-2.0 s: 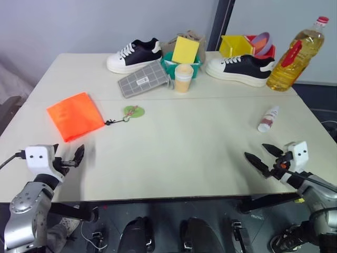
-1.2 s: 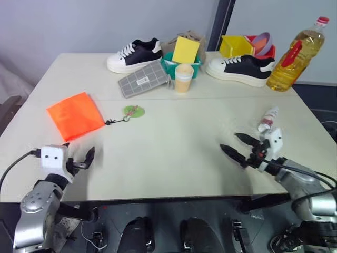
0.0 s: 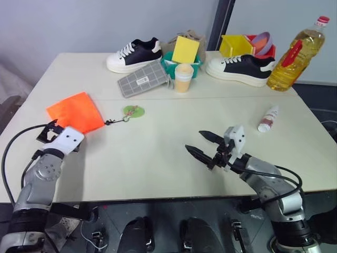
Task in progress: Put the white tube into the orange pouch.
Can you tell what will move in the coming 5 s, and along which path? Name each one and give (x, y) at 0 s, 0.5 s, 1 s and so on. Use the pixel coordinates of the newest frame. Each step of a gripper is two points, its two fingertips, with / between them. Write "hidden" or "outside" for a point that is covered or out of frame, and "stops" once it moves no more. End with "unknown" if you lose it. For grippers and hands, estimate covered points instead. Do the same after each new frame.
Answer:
orange drawstring pouch: (76, 117) (76, 117) (76, 116) (75, 115) (93, 122) (122, 133) (134, 139) stops
white tube: (268, 119) (268, 119) (268, 119) (268, 119) (270, 120) (272, 121) (270, 120) (270, 121) (261, 120) (237, 116) (196, 139)
green ring pendant: (134, 111) (134, 111) (134, 111) (134, 112) (136, 112) (138, 113) (142, 118) (145, 120) stops
left gripper: (62, 128)/(82, 139) (58, 128)/(83, 132) (50, 125)/(73, 129) (65, 127)/(72, 129) (101, 129)/(104, 131) (145, 133)/(149, 135) (142, 138)/(146, 141) (133, 143)/(136, 146) (140, 143)/(143, 144) (142, 141)/(145, 142) (141, 139)/(144, 141)
right gripper: (185, 145)/(199, 131) (185, 144)/(199, 130) (184, 145)/(198, 131) (184, 143)/(198, 129) (184, 142)/(199, 128) (189, 140)/(204, 127) (220, 131)/(240, 122) (253, 125)/(276, 123) (253, 125)/(269, 125) (236, 124)/(246, 121) (201, 149)/(209, 140)

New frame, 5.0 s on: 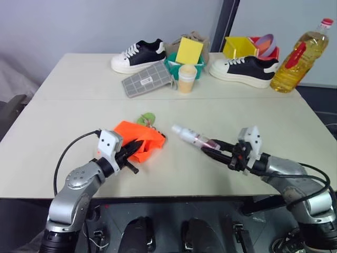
orange drawstring pouch: (133, 142) (133, 141) (133, 141) (134, 141) (133, 143) (132, 148) (129, 151) (127, 153) (129, 153) (134, 153) (135, 153)
white tube: (196, 139) (169, 148) (157, 146) (145, 140) (141, 141) (141, 146) (136, 152) (134, 155) (136, 154) (139, 152) (140, 153)
green ring pendant: (146, 120) (146, 120) (146, 120) (146, 120) (146, 121) (147, 123) (147, 128) (149, 130) (158, 125) (174, 104) (166, 108)
left gripper: (141, 139)/(144, 141) (143, 140)/(146, 141) (152, 143)/(154, 144) (155, 149)/(157, 151) (153, 155)/(156, 157) (145, 160)/(149, 163) (131, 158)/(138, 167) (122, 154)/(133, 165) (125, 148)/(136, 158) (131, 135)/(144, 147) (149, 135)/(158, 148)
right gripper: (201, 149)/(209, 140) (176, 158)/(183, 148) (164, 155)/(171, 145) (153, 148)/(158, 137) (155, 151)/(160, 137) (165, 157)/(174, 138) (156, 140)/(168, 127) (150, 130)/(163, 122) (162, 123)/(165, 121) (179, 102)/(183, 100) (171, 104)/(175, 102)

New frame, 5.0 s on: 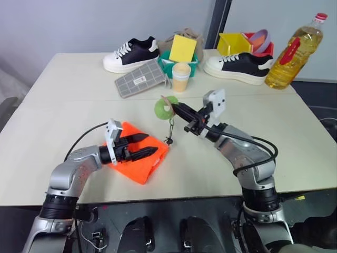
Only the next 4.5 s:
orange drawstring pouch: (135, 153) (132, 153) (128, 153) (128, 152) (128, 152) (128, 152) (128, 152) (128, 152) (130, 149) (131, 150)
green ring pendant: (166, 108) (159, 100) (156, 96) (151, 97) (151, 92) (156, 89) (156, 90) (156, 91) (181, 95) (166, 129)
left gripper: (149, 135)/(158, 148) (151, 134)/(161, 147) (145, 129)/(161, 144) (148, 130)/(169, 143) (149, 126)/(172, 138) (151, 122)/(171, 133) (156, 125)/(167, 131) (159, 128)/(163, 131) (158, 148)/(161, 153) (127, 141)/(144, 154)
right gripper: (171, 104)/(175, 102) (164, 96)/(170, 95) (162, 92)/(167, 90) (156, 93)/(161, 91) (156, 89)/(161, 87) (161, 87)/(166, 85) (162, 88)/(166, 86) (162, 88)/(166, 86) (186, 94)/(190, 92) (193, 115)/(209, 109)

